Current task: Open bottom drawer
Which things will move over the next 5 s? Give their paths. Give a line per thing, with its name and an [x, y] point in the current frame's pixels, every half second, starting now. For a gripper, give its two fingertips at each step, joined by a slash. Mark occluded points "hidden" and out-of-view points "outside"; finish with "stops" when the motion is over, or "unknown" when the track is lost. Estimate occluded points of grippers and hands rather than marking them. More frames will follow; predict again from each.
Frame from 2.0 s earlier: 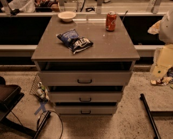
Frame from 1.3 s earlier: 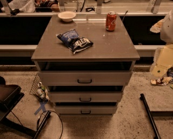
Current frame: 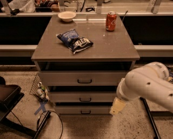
robot gripper with yellow fingers: [112, 114]/[122, 79] [108, 118]/[120, 85] [103, 124]/[115, 91] [99, 130]/[109, 98] [94, 137]/[102, 105] [90, 138]/[99, 110] [86, 138]/[96, 114] [86, 138]/[92, 113] [86, 138]/[88, 112] [87, 137]/[86, 111] [87, 135]/[85, 110]

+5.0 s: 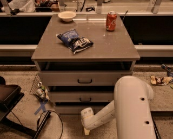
gray drawer with black handle: [85, 109] [85, 109] [85, 109] [85, 109] [85, 109] [85, 109] [85, 109] [85, 110] [85, 110] [85, 113] [85, 114]
robot gripper with yellow fingers: [87, 135]/[85, 110] [88, 133]/[87, 109] [89, 132]/[87, 109] [87, 134]/[85, 110] [86, 134]/[84, 110] [85, 133]/[84, 110] [85, 132]/[84, 109] [85, 127]/[84, 111] [84, 118]/[84, 113] [85, 119]/[84, 117] [85, 122]/[85, 120]

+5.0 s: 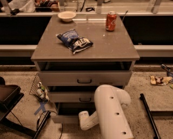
robot gripper with yellow fingers: [85, 122]/[85, 120] [85, 126]/[85, 124] [85, 126]/[85, 124] [85, 126]/[85, 124] [85, 126]/[85, 124] [86, 126]/[86, 123] [87, 125]/[87, 122] [93, 119]/[93, 117] [97, 113]/[96, 110] [98, 108]/[98, 106] [99, 109]/[98, 107]

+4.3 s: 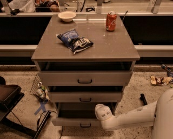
gray drawer with black handle: [85, 115] [85, 115] [85, 115] [85, 115] [85, 115] [85, 115] [85, 116] [85, 118] stops
robot gripper with yellow fingers: [98, 108]/[98, 106] [99, 109]/[98, 107] [99, 109]/[99, 107] [99, 110]/[99, 108] [98, 112]/[98, 109] [98, 114]/[98, 112] [99, 117]/[99, 115] [99, 121]/[99, 119] [100, 123]/[99, 120] stops

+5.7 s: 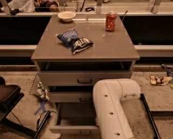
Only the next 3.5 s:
gray drawer with black handle: [85, 119] [85, 119] [85, 120] [85, 123] [85, 125] [85, 127] stops
robot gripper with yellow fingers: [100, 125]/[99, 123] [100, 126]/[99, 124] [99, 129]/[99, 127] [99, 133]/[99, 131] [99, 137]/[99, 134] [99, 138]/[99, 135] stops

